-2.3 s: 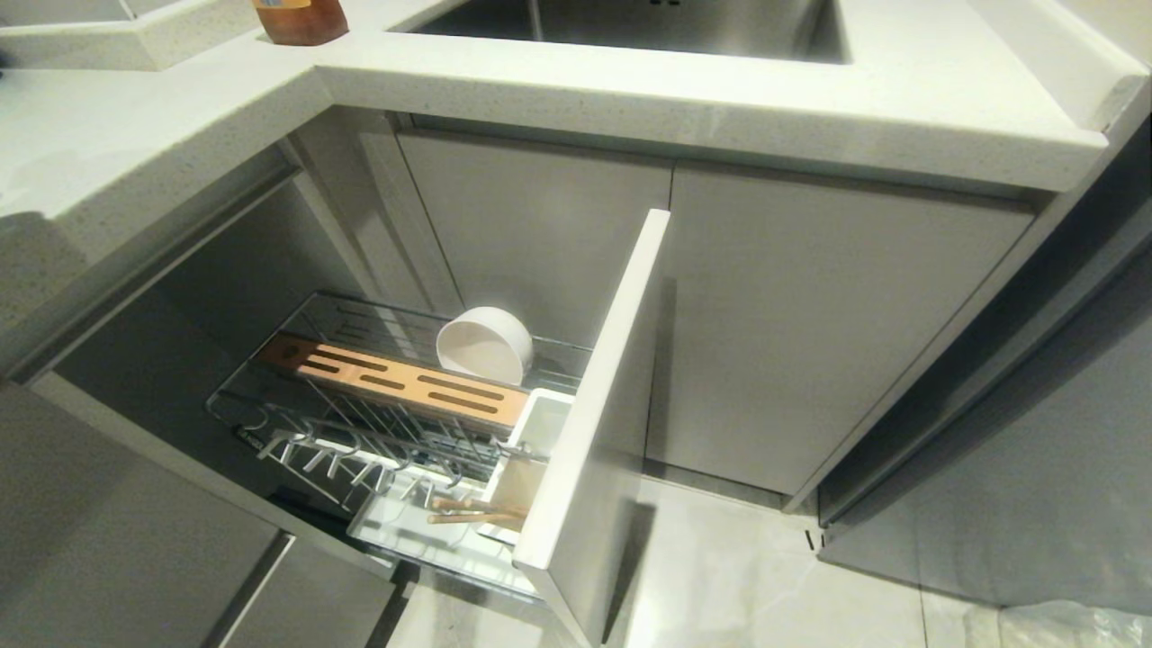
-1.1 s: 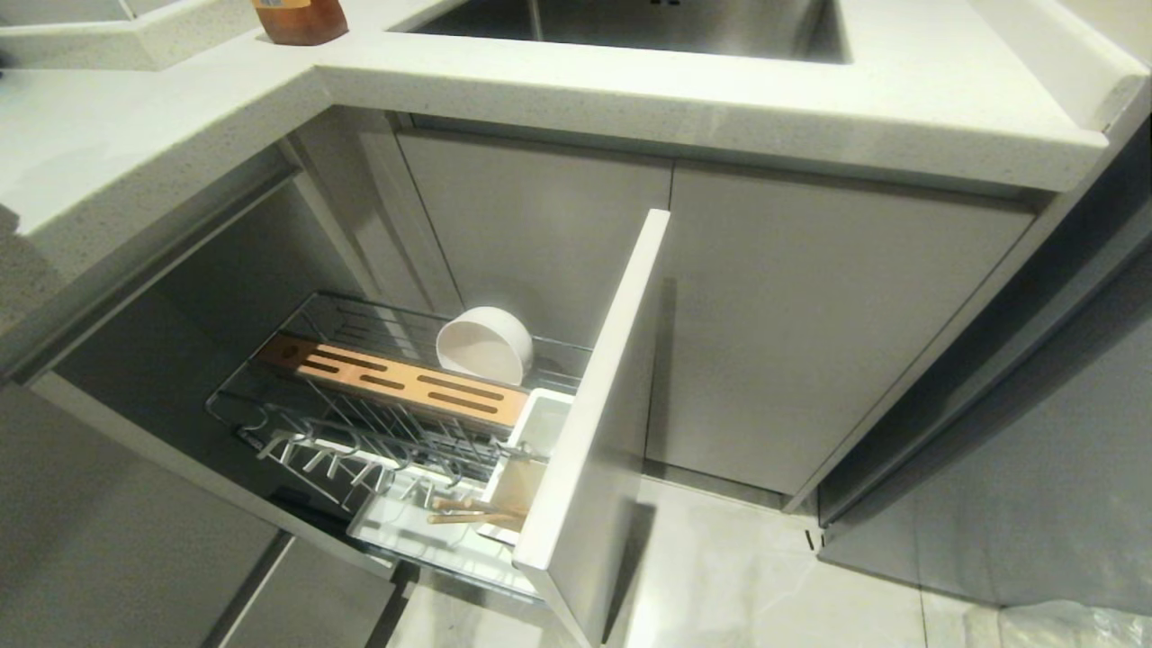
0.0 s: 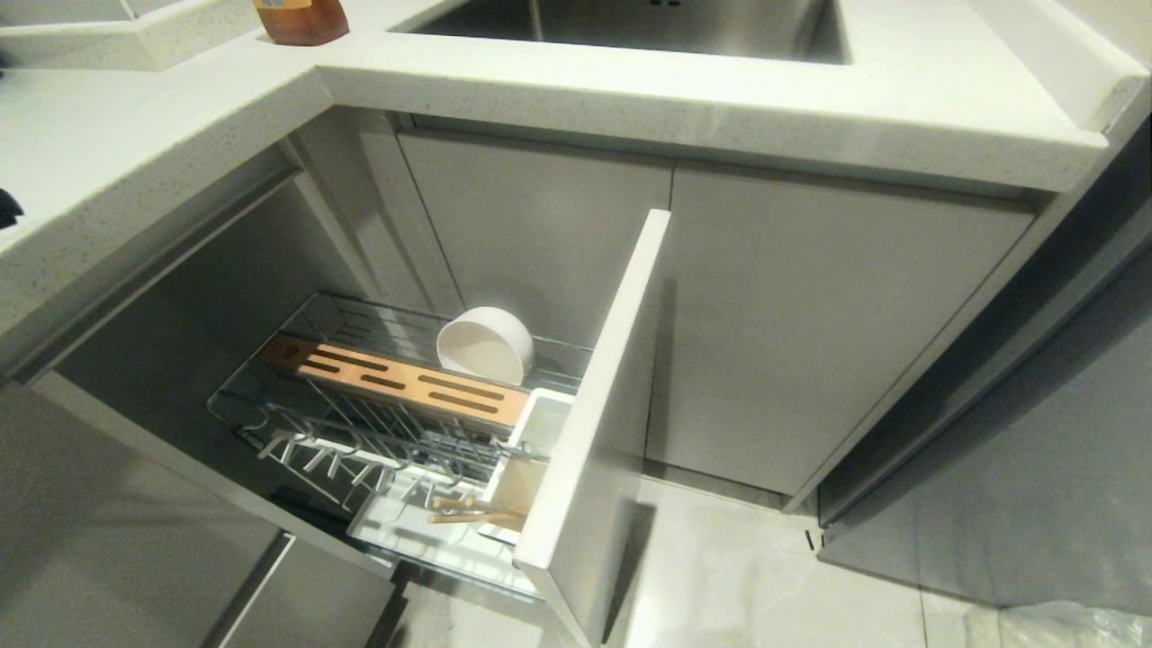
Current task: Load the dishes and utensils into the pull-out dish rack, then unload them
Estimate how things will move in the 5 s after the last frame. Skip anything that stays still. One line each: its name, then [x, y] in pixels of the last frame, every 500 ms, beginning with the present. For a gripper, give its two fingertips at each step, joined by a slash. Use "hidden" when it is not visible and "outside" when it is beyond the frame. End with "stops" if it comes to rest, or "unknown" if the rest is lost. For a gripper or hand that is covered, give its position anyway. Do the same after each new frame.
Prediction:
white bowl: [484, 347] [484, 347] [484, 347] [484, 347] [484, 347] [484, 347] [484, 347] [484, 347] [484, 347] [475, 341] [446, 325]
robot's left gripper: outside [197, 278]/[199, 277] [372, 302]/[374, 301] [418, 345]/[461, 315] [428, 361]/[495, 312] [455, 349]/[522, 297] [464, 348]/[532, 298] [466, 342]/[534, 294] [487, 332]/[517, 311] [496, 323]/[505, 317] [482, 289]/[485, 287]

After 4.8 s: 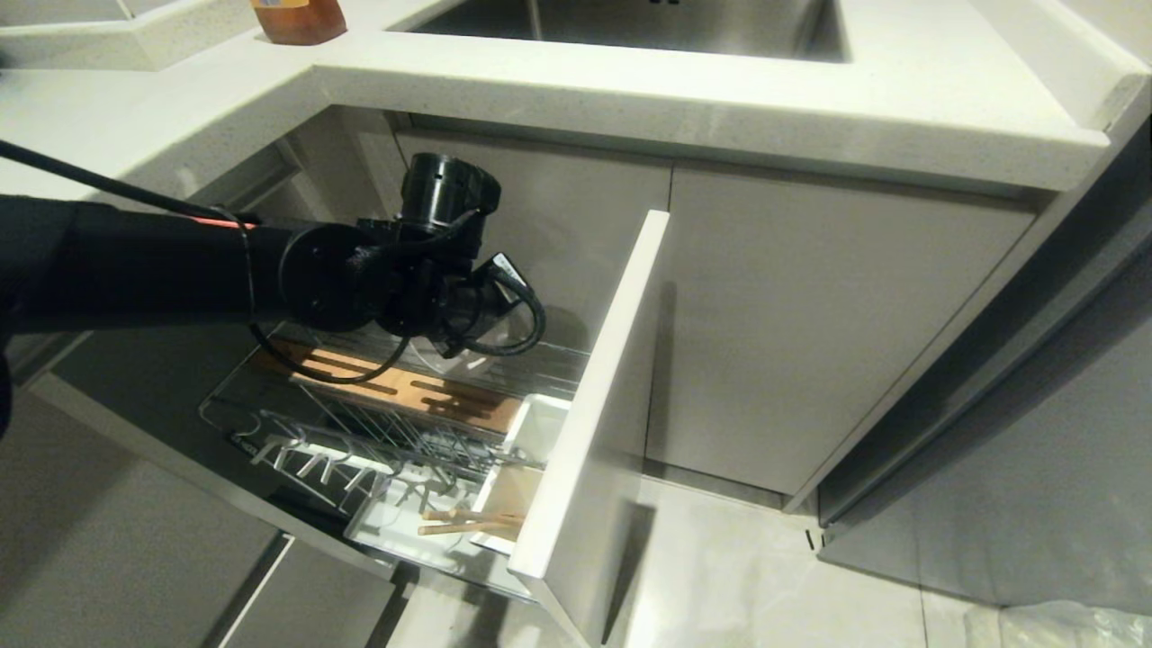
white bowl: [470, 337] [409, 305] [335, 241] [63, 97] hidden hidden hidden hidden hidden hidden hidden
robot's left gripper: [491, 308]/[498, 303] [461, 263]/[464, 261] [392, 188]/[395, 185] outside outside outside outside outside outside outside outside

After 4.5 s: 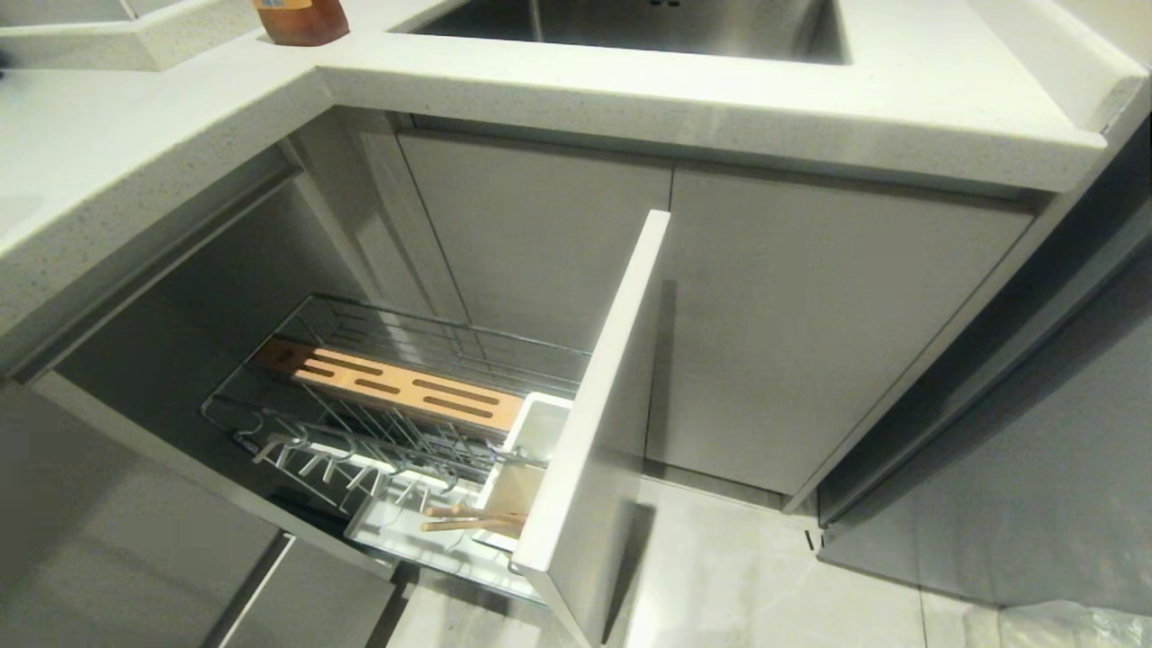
robot's left gripper: outside outside outside [58, 73]/[60, 71] [361, 351]/[363, 350] [406, 385]/[461, 353] [436, 427]/[511, 373] [467, 464]/[549, 405] [482, 462]/[561, 402] [480, 466]/[560, 408] [504, 444]/[530, 426]

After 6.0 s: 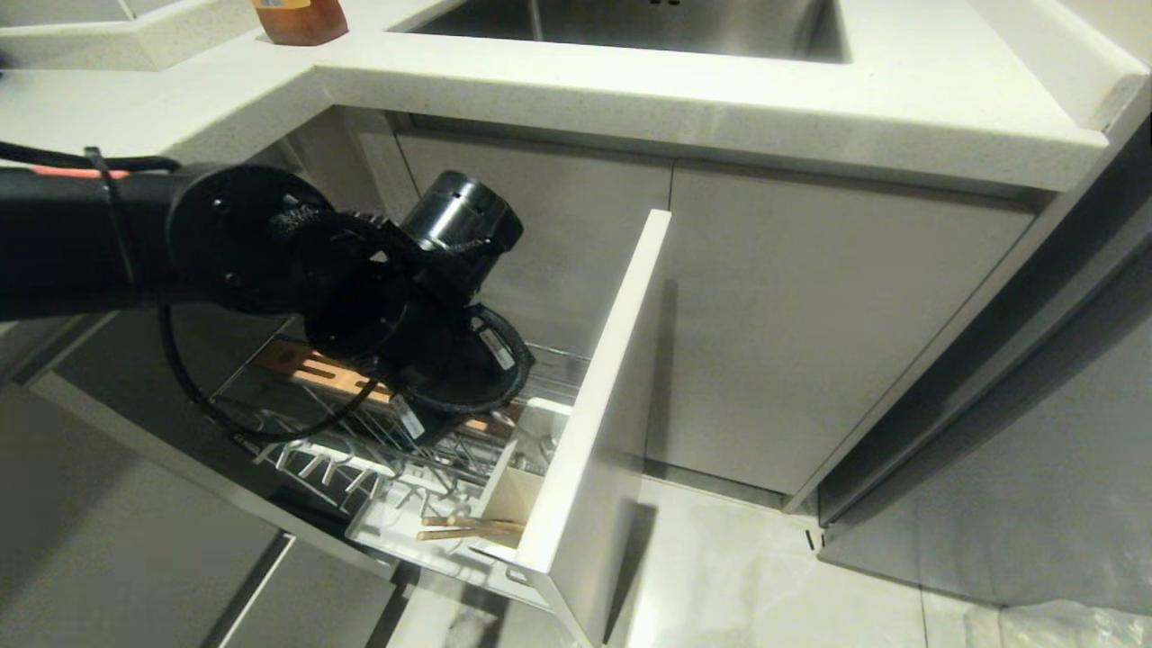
metal ladle: [515, 430] [508, 417] [498, 404] [479, 400] [463, 375] [423, 334] [254, 199] [48, 93] hidden hidden hidden
robot's left gripper: [498, 400]/[501, 397] [480, 376]/[483, 374] [462, 363]/[465, 361] [429, 361]/[433, 359] [406, 338]/[409, 335] [361, 288]/[365, 285] [142, 136]/[145, 130] outside stops

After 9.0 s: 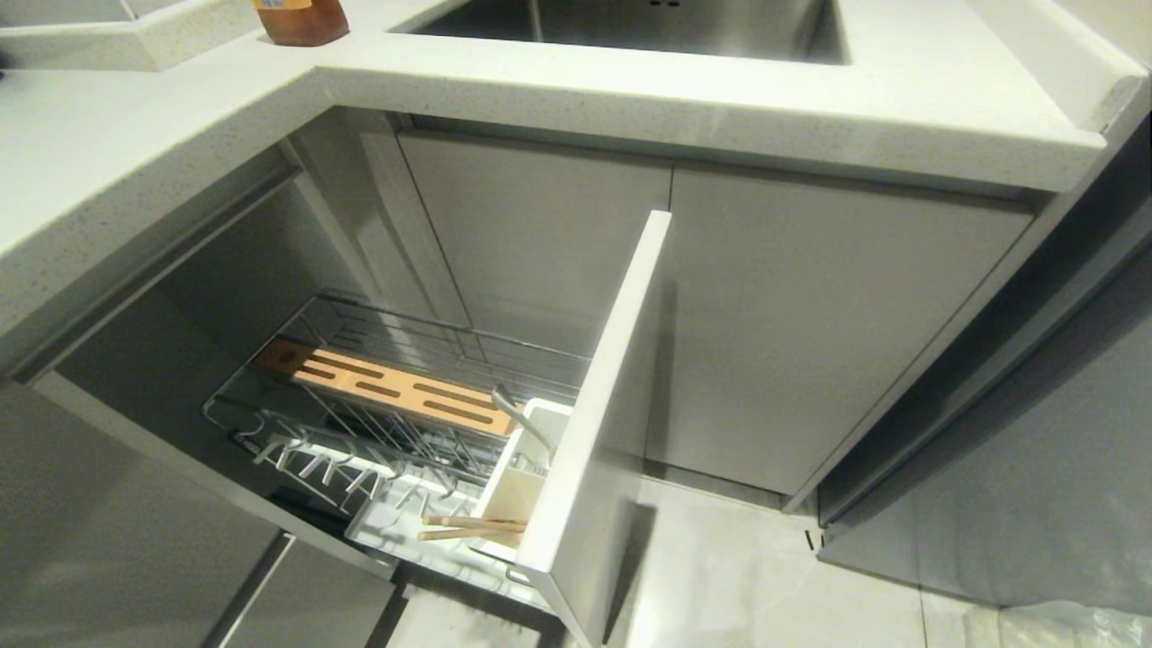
robot's left gripper: outside outside outside outside outside [199, 249]/[201, 248] [341, 462]/[343, 462] [409, 516]/[429, 512] [402, 538]/[479, 523] [407, 558]/[502, 534] [402, 582]/[503, 553]

